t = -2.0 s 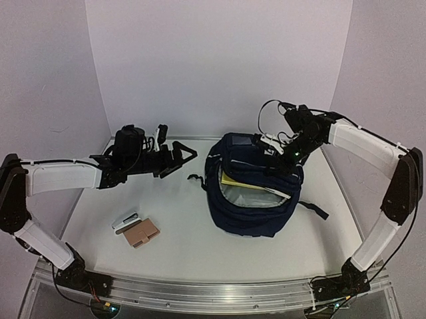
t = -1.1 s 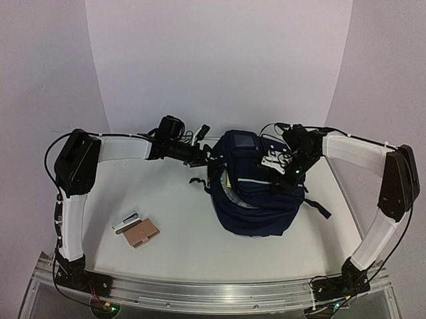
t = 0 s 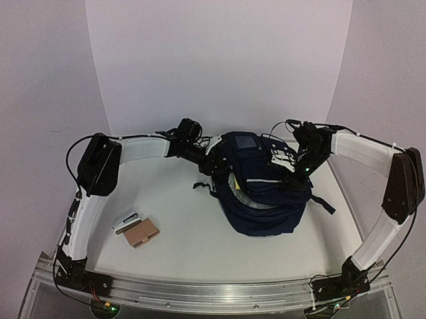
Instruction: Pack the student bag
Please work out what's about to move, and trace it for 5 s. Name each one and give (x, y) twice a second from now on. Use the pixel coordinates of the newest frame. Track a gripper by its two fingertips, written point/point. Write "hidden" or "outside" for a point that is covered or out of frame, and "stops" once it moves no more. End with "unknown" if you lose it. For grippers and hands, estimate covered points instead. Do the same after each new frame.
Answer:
navy backpack: (261, 184) (261, 184) (260, 185) (260, 184) (259, 184) (258, 184) (258, 184) (256, 186) (252, 182) (250, 178) (242, 176)
left gripper: (230, 169)/(228, 172) (229, 171)/(227, 174) (229, 175)/(227, 178) (239, 202)/(237, 204) (225, 199)/(223, 202) (220, 195)/(218, 199) (228, 197)/(226, 201) (237, 207)/(235, 210) (228, 202)/(226, 205) (215, 193)/(213, 197) (217, 197)/(215, 200)
right gripper: (282, 186)/(284, 189) (282, 186)/(284, 189) (278, 186)/(280, 189) (273, 188)/(276, 190) (271, 188)/(273, 190) (270, 187)/(273, 190) (268, 187)/(271, 190) (257, 190)/(259, 193) (261, 197)/(263, 200) (269, 202)/(271, 205) (261, 193)/(263, 197)

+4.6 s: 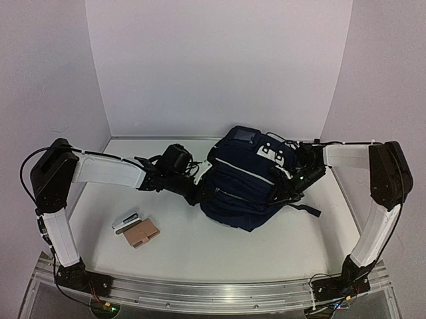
navy backpack: (250, 178) (241, 176) (232, 174) (228, 173) (225, 171) (226, 171) (226, 171) (223, 171) (217, 173) stops
left gripper: (216, 194)/(214, 197) (217, 197)/(215, 201) (219, 201)/(217, 204) (221, 198)/(219, 201) (223, 196)/(221, 199) (227, 200)/(225, 203) (226, 199)/(224, 202) (228, 196)/(226, 199) (239, 196)/(237, 199) (231, 192)/(229, 196) (224, 189)/(222, 193)
right gripper: (268, 201)/(270, 205) (260, 192)/(262, 195) (252, 183)/(254, 187) (241, 180)/(242, 185) (234, 177)/(235, 182) (255, 174)/(257, 180) (257, 179)/(259, 183) (252, 184)/(254, 188) (244, 188)/(246, 192) (258, 170)/(260, 175) (265, 170)/(267, 175)

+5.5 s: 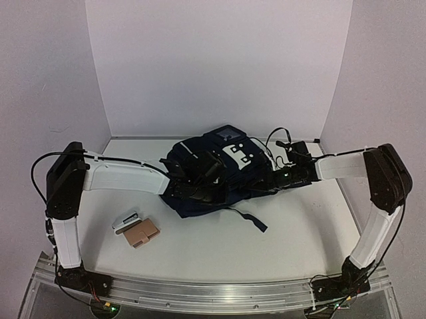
left gripper: (232, 193)/(230, 197) (241, 197)/(239, 200) (212, 171)/(211, 175) (198, 168)/(197, 172) (195, 175)/(194, 180) (193, 182)/(191, 189) (194, 185)/(192, 190) (195, 184)/(193, 188) (189, 182)/(188, 186) (186, 180)/(184, 184) (186, 172)/(184, 178)
right gripper: (250, 184)/(252, 188) (250, 177)/(252, 181) (236, 188)/(240, 194) (227, 199)/(231, 205) (225, 200)/(229, 205) (227, 195)/(229, 200) (227, 194)/(230, 198) (227, 197)/(230, 201) (230, 196)/(233, 200) (246, 184)/(249, 188) (254, 180)/(257, 185)

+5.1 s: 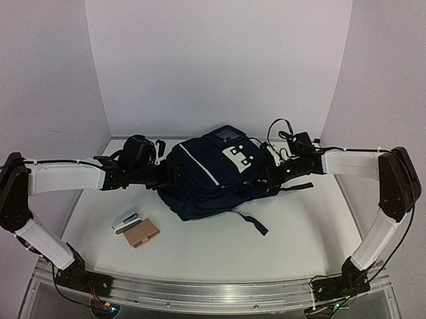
navy backpack: (217, 173) (217, 173) (209, 170) (210, 170) (211, 170) (211, 170) (210, 169) (209, 169) (209, 169) (210, 170) (214, 174)
left gripper: (186, 171)/(184, 177) (202, 181)/(201, 187) (178, 160)/(177, 164) (197, 175)/(196, 180) (207, 188)/(206, 192) (208, 187)/(207, 191) (210, 186)/(209, 190) (212, 185)/(211, 189) (209, 186)/(208, 190) (202, 188)/(201, 192) (210, 191)/(209, 195)
right gripper: (255, 179)/(258, 184) (224, 183)/(227, 187) (194, 197)/(198, 201) (222, 162)/(226, 167) (222, 166)/(226, 172) (221, 166)/(225, 172) (221, 166)/(224, 171) (221, 167)/(224, 171) (221, 168)/(224, 172) (223, 169)/(226, 173) (230, 168)/(235, 174)

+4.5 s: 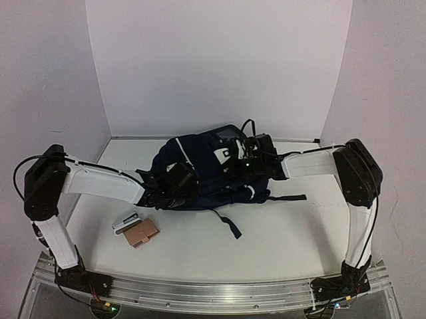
navy backpack: (210, 170) (214, 174) (218, 178) (220, 181) (221, 181) (222, 181) (226, 182) (228, 182) (230, 183) (238, 183) (236, 183)
left gripper: (202, 188)/(200, 192) (210, 191)/(208, 194) (218, 193)/(216, 197) (222, 193)/(220, 197) (216, 189)/(214, 193) (204, 181)/(202, 184) (209, 185)/(208, 189) (208, 182)/(206, 186) (195, 167)/(194, 170) (172, 169)/(172, 171) (144, 212)/(109, 214)
right gripper: (222, 169)/(225, 173) (229, 168)/(234, 174) (237, 166)/(244, 175) (233, 183)/(240, 190) (230, 189)/(234, 194) (237, 189)/(239, 192) (240, 184)/(243, 187) (227, 182)/(230, 185) (236, 177)/(238, 181) (236, 175)/(239, 179) (234, 172)/(237, 176)

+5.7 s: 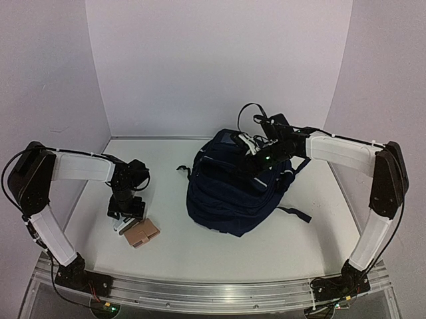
navy backpack: (236, 183) (235, 183) (228, 182) (224, 182) (223, 181) (223, 181) (225, 181) (239, 180) stops
white stapler: (127, 223) (134, 209) (157, 179) (186, 162) (205, 160) (205, 162) (216, 174) (234, 170) (236, 175) hidden hidden
brown leather wallet: (141, 233) (147, 233) stops
left gripper: (138, 220)/(118, 219) (142, 204)/(128, 205) (164, 171)/(153, 175) (190, 152)/(181, 158) (205, 150)/(197, 157) (192, 148)/(180, 164) (173, 142)/(153, 158) (190, 152)/(180, 160) (202, 158)/(199, 162) (202, 163)/(200, 166) (202, 165)/(200, 169)
right gripper: (234, 171)/(237, 175) (231, 166)/(234, 170) (219, 156)/(221, 159) (210, 147)/(212, 150) (209, 143)/(211, 146) (209, 155)/(211, 158) (218, 168)/(221, 171) (244, 166)/(247, 169) (245, 175)/(248, 178) stops

